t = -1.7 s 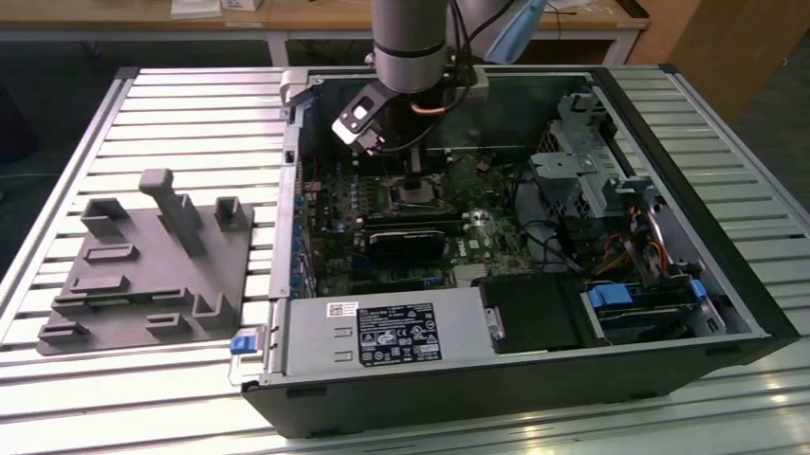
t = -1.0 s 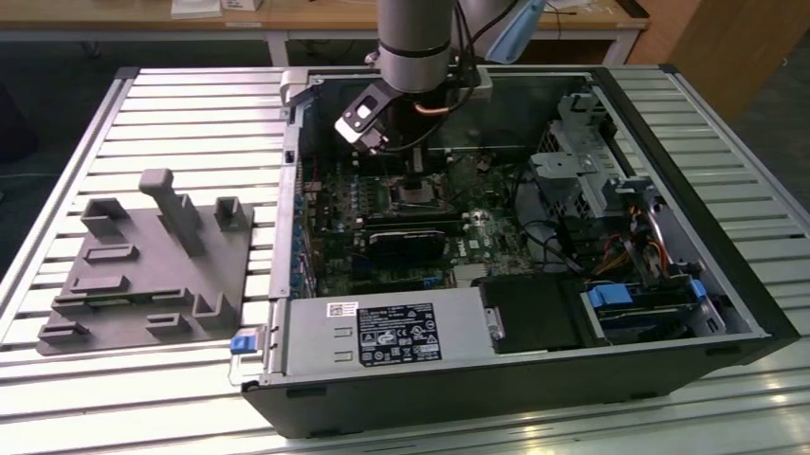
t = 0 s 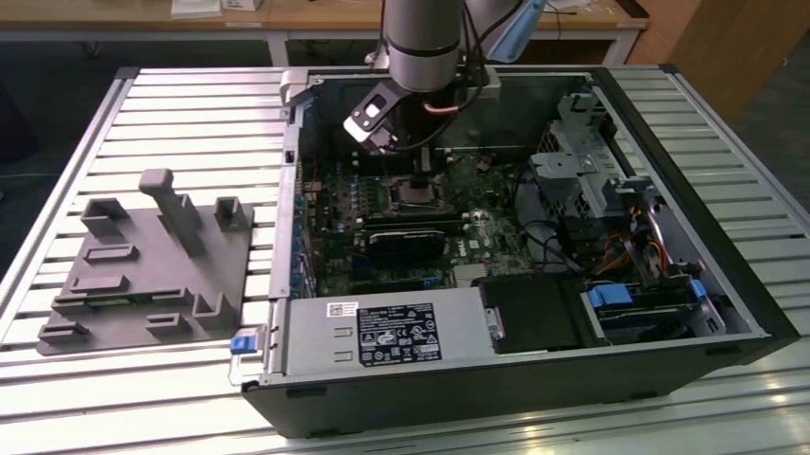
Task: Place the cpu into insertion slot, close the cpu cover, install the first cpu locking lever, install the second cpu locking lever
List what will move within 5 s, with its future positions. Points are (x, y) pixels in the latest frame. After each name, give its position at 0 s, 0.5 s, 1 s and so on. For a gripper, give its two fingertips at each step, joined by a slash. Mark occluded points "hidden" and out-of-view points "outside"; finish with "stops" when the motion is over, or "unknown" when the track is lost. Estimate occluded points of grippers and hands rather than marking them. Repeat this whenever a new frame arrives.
gripper: (420, 193)/(420, 192) (421, 189)/(421, 189) (422, 183)/(421, 182) (422, 177)/(422, 177) (423, 173)/(423, 172) (423, 172)/(423, 171) (423, 171)/(423, 171) (423, 171)/(423, 171) (423, 171)/(423, 171) (425, 171)/(425, 171) (430, 171)/(430, 170)

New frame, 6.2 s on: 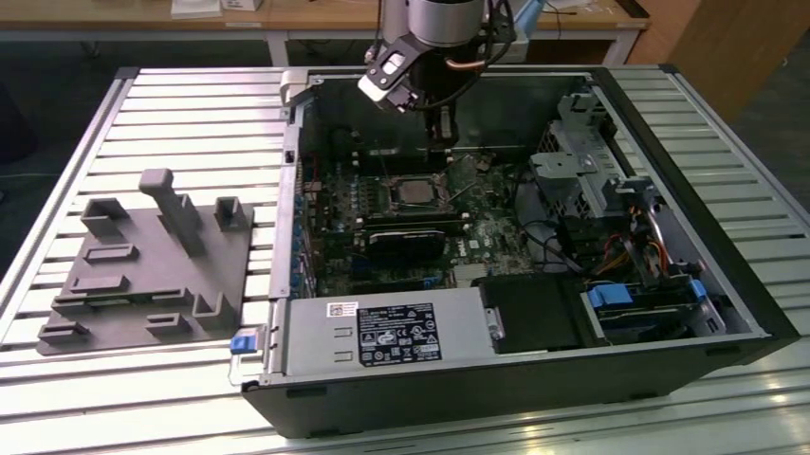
gripper: (436, 168)/(436, 168) (443, 168)/(443, 167) (455, 167)/(455, 167) (467, 166)/(467, 166) (478, 166)/(478, 165) (488, 165)/(488, 165) (490, 167)/(490, 167) (489, 171)/(489, 171) (488, 175)/(488, 175) stops

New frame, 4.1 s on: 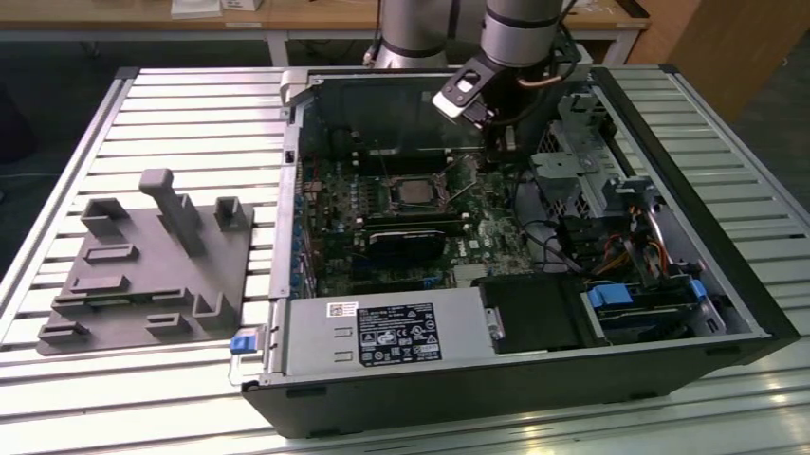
metal CPU socket cover: (463, 176) (463, 176) (463, 176) (463, 176) (463, 176) (461, 175) (453, 173) (441, 173) (428, 176) (421, 185) (416, 191)
gripper: (488, 176)/(488, 176) (486, 179)/(486, 179) (486, 180)/(486, 179) (481, 180)/(481, 180) (480, 180)/(480, 180) (479, 181)/(478, 180) (466, 181)/(466, 181) (454, 182)/(454, 182) (446, 182)/(446, 182) (438, 183)/(438, 183) (431, 184)/(431, 184)

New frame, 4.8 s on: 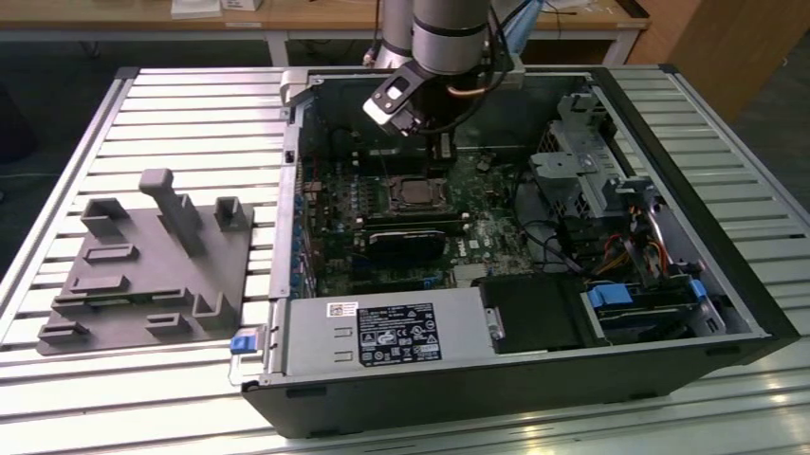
gripper: (433, 183)/(433, 183) (428, 185)/(428, 185) (423, 188)/(423, 188) (420, 191)/(420, 191) stops

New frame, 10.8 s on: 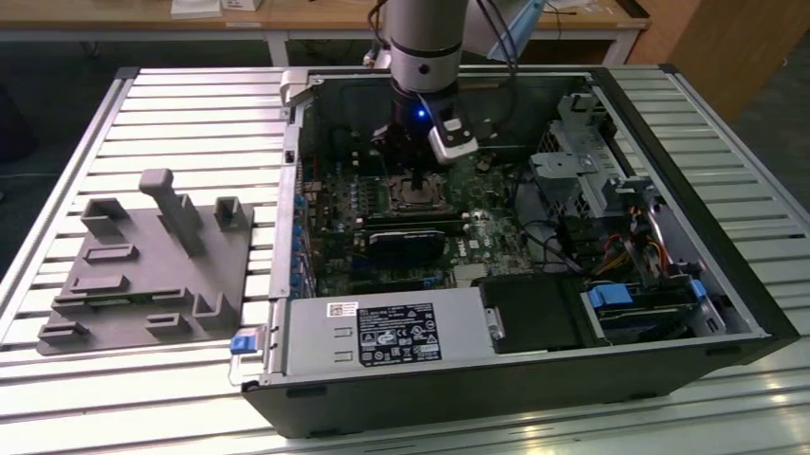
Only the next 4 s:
gripper: (418, 191)/(418, 191) (418, 191)/(418, 191) (418, 194)/(418, 194) (415, 195)/(414, 195) (410, 196)/(409, 196) (406, 197)/(405, 197) stops

